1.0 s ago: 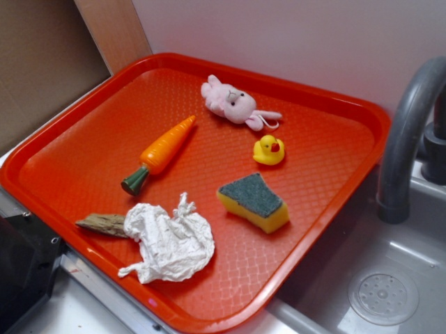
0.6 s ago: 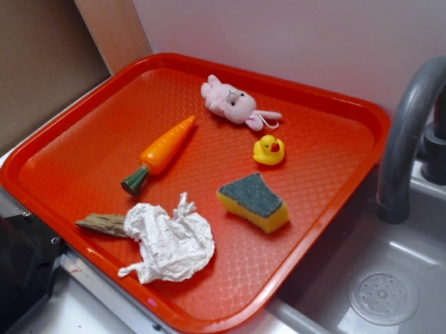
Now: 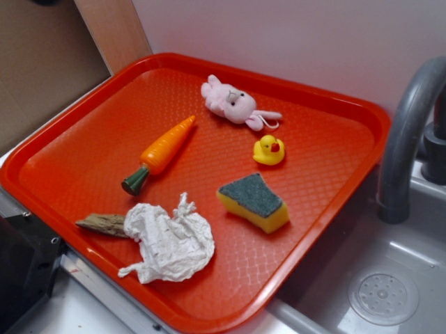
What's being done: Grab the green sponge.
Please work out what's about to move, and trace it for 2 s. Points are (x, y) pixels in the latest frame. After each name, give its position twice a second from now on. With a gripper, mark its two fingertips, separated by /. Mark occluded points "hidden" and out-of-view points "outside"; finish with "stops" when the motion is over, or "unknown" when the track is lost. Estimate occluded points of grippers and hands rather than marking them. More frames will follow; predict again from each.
robot's right gripper: outside (207, 28)/(175, 78) (251, 126)/(213, 167) (275, 169)/(239, 210) (271, 193)/(245, 233)

